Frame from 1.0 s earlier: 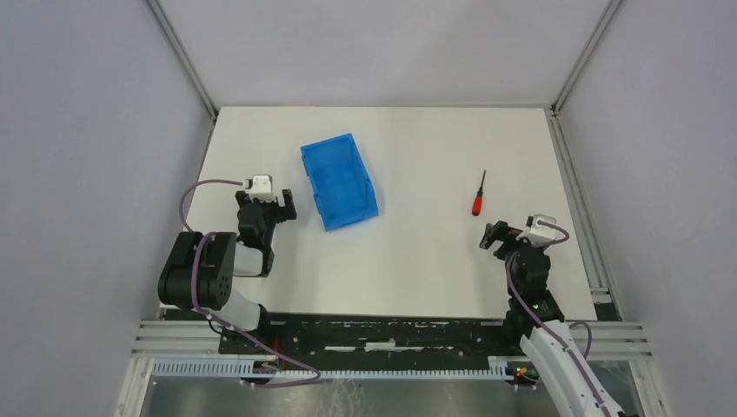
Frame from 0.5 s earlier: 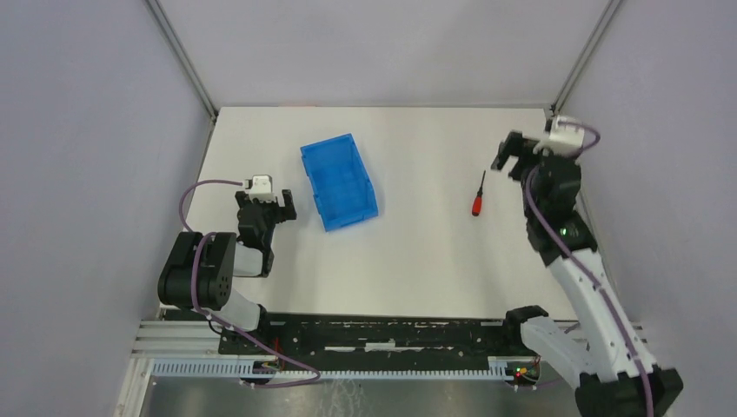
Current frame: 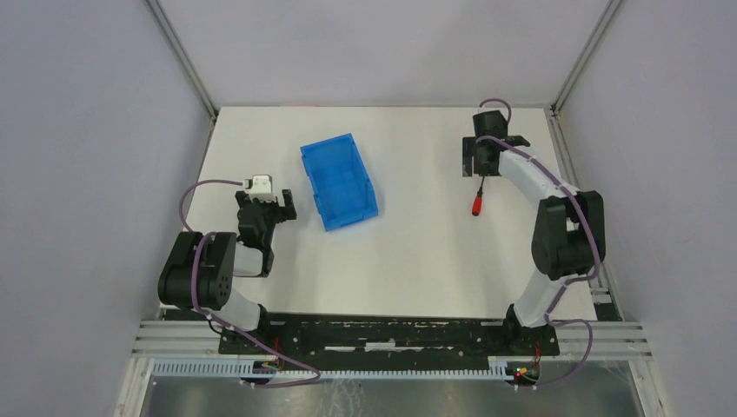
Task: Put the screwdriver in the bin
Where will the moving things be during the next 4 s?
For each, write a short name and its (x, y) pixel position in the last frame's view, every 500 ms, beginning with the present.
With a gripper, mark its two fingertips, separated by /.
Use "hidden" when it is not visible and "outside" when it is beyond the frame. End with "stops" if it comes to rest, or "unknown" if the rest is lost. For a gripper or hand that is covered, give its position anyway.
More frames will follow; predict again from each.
red-handled screwdriver: (479, 195) (478, 192) (476, 160) (421, 152) (342, 178) (342, 195) stops
robot's right gripper: (474, 171)/(503, 171) (473, 196)/(479, 197) (479, 136)/(479, 136) (403, 140)/(403, 140) (341, 178)/(341, 178) (342, 198)/(348, 195) (327, 187)/(350, 176) (386, 155)/(418, 141) (449, 231)/(481, 223)

